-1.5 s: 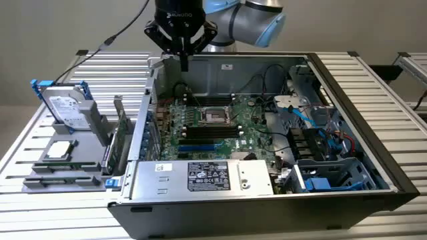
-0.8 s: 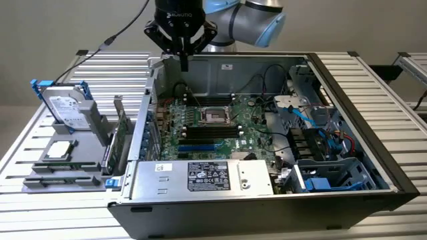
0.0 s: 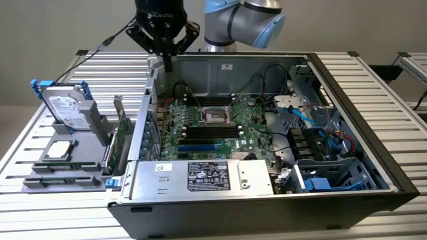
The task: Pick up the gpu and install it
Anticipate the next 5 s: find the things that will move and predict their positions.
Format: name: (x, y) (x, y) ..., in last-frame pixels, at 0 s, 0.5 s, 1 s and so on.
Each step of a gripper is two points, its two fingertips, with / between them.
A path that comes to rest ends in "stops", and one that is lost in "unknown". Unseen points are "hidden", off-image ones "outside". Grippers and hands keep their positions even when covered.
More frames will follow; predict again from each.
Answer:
gripper: (168, 69)/(167, 69) (156, 70)/(156, 70) (145, 71)/(145, 71) (134, 73)/(134, 73) (123, 75)/(123, 75) (115, 81)/(115, 81) (111, 88)/(111, 88) (107, 94)/(105, 94) (110, 101)/(99, 100) (110, 105)/(99, 104) (111, 109)/(100, 109)

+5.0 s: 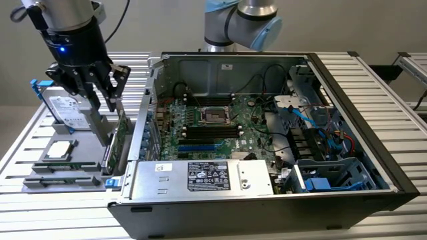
gripper: (111, 109)/(100, 109) (113, 114)/(98, 114) (113, 120)/(98, 119) (115, 123)/(97, 123) (116, 127)/(98, 126) (117, 129)/(98, 129) (117, 132)/(99, 132) (118, 135)/(100, 134) (118, 137)/(101, 137) (119, 140)/(102, 140) (121, 141)/(104, 141)

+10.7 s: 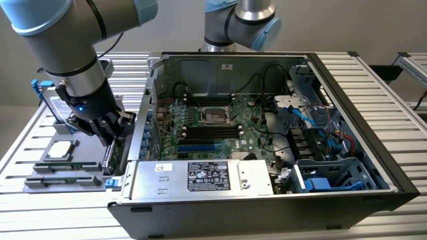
graphics card: (116, 142) (116, 142) (116, 142) (116, 142) (116, 142) (116, 142) (116, 142) (115, 141) (114, 138) (112, 135) (109, 130)
gripper: (120, 143)/(111, 143) (119, 143)/(112, 143) (119, 143)/(112, 143) (119, 143)/(112, 143) (119, 143)/(112, 143) (119, 143)/(112, 143) (119, 143)/(112, 143) (119, 142)/(111, 142) (117, 139)/(110, 139) (116, 135)/(108, 135) (113, 130)/(105, 130)

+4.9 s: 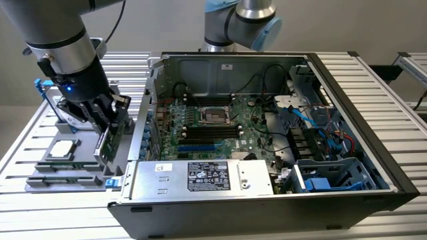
graphics card: (109, 131) (107, 126) (104, 120) (101, 114) (99, 107) (100, 100) (104, 92) (112, 86) (122, 83) (135, 83) (148, 83)
gripper: (114, 131)/(106, 131) (112, 126)/(103, 126) (108, 119)/(100, 118) (105, 111)/(96, 111) (102, 102)/(93, 102) (103, 93)/(93, 93) (107, 82)/(98, 82) (115, 75)/(105, 75) (126, 73)/(116, 73) (140, 73)/(129, 73) (153, 73)/(143, 73)

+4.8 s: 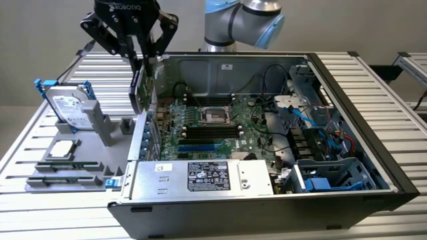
graphics card: (143, 83) (156, 84) (169, 84) (183, 85) (192, 85) (199, 87) (205, 88) (211, 89) stops
gripper: (148, 73)/(137, 73) (161, 73)/(151, 73) (174, 73)/(164, 73) (187, 74)/(177, 74) (200, 75)/(191, 75) (209, 78)/(200, 78) (212, 80)/(203, 80) stops

